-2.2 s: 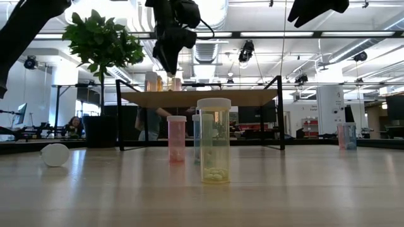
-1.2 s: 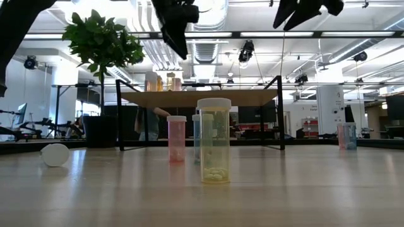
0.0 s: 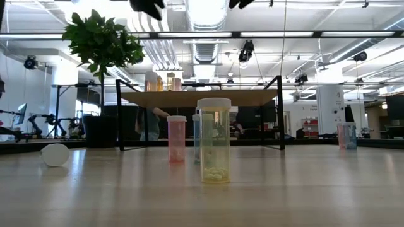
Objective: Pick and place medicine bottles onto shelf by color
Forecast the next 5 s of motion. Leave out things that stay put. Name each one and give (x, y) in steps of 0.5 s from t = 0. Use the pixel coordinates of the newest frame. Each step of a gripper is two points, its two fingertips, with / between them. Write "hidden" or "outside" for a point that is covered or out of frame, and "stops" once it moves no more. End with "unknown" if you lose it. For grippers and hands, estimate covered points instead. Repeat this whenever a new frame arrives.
pink medicine bottle: (177, 139) (177, 139) (177, 139) (177, 139) (177, 139) (177, 139) (177, 139) (191, 91) (205, 44) (194, 84) (191, 89)
robot's left gripper: (161, 20)/(163, 9) (109, 4)/outside (73, 29)/outside (176, 94)/(171, 83) (174, 122)/(167, 118) (177, 126)/(172, 123) (177, 125)/(174, 124) (189, 82)/(188, 78) (204, 41)/(205, 38) (194, 80)/(195, 79) (189, 86)/(191, 85)
robot's right gripper: (233, 9)/(241, 9) outside outside outside outside outside outside outside outside outside outside

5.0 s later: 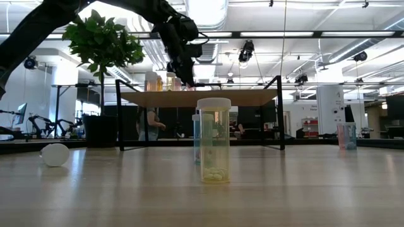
blue medicine bottle: (203, 139) (203, 139) (203, 139) (203, 139) (203, 139) (203, 139) (203, 139) (203, 139) (203, 139) (206, 129) (209, 84)
robot's left gripper: (189, 86)/(191, 85) (190, 86)/(193, 84) (194, 51)/(199, 49) (204, 10)/outside (196, 53)/(200, 37) (199, 101)/(201, 90) (194, 116)/(192, 110) (205, 117)/(204, 112) (201, 122)/(199, 119) (201, 121)/(200, 119) (203, 68)/(205, 63)

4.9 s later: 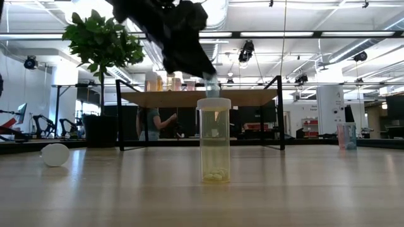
blue medicine bottle: (212, 90) (197, 60) (192, 81) (191, 87) (190, 87) (190, 87) (190, 87) (190, 87) (190, 87) hidden hidden
robot's left gripper: (207, 78)/(209, 74) (196, 54)/(198, 52) (192, 78)/(194, 77) (190, 80)/(192, 79) (190, 80)/(192, 79) (190, 71)/(196, 68) (172, 47)/(177, 37) (96, 54)/(88, 37) (159, 80)/(142, 52) (225, 99)/(219, 71) (215, 108)/(203, 94)
robot's right gripper: outside outside outside outside outside outside outside (277, 5)/(283, 6) (275, 7)/(280, 12) outside outside

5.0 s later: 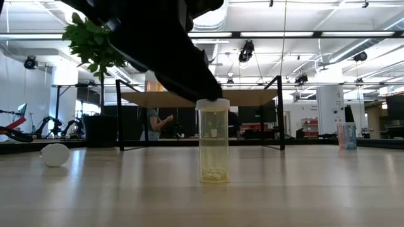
yellow medicine bottle: (213, 141) (214, 141) (214, 141) (216, 129) (213, 79) (192, 72) (190, 83) stops
robot's left gripper: (215, 108)/(203, 94) (213, 113)/(203, 103) (209, 117)/(199, 109) (212, 112)/(207, 106) (206, 64)/(207, 58) (192, 62)/(194, 60) (190, 74)/(191, 73) (189, 75)/(191, 74) (191, 54)/(195, 50) (142, 23)/(132, 8) (89, 103)/(49, 100)
robot's right gripper: outside outside outside outside outside/(312, 0) outside outside outside outside outside/(313, 2) (308, 11)/(313, 18)

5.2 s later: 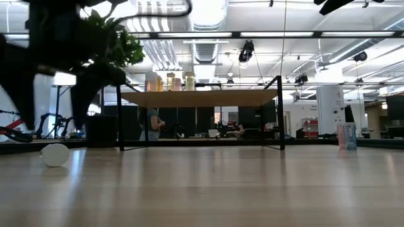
pale yellow medicine bottle: (55, 155) (48, 155) (53, 148) (86, 129) hidden hidden hidden hidden hidden hidden hidden
robot's left gripper: (72, 126)/(29, 126) (67, 147)/(28, 150) (55, 157)/(42, 158) (134, 92)/(130, 88) outside outside outside outside outside outside outside
robot's right gripper: (314, 6)/(319, 15) (317, 0)/(322, 10) outside/(317, 6) outside outside outside outside outside outside outside outside

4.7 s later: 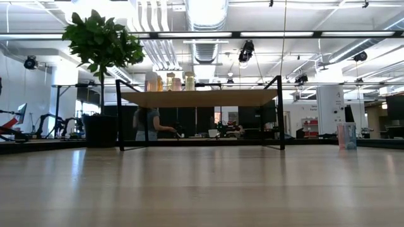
pale yellow medicine bottle: hidden hidden hidden hidden hidden hidden hidden (211, 40) (211, 79) (207, 83) (204, 87)
robot's left gripper: outside outside outside outside outside outside outside (211, 33)/(213, 31) (211, 70)/(212, 70) (205, 79)/(206, 78) (204, 80)/(205, 80)

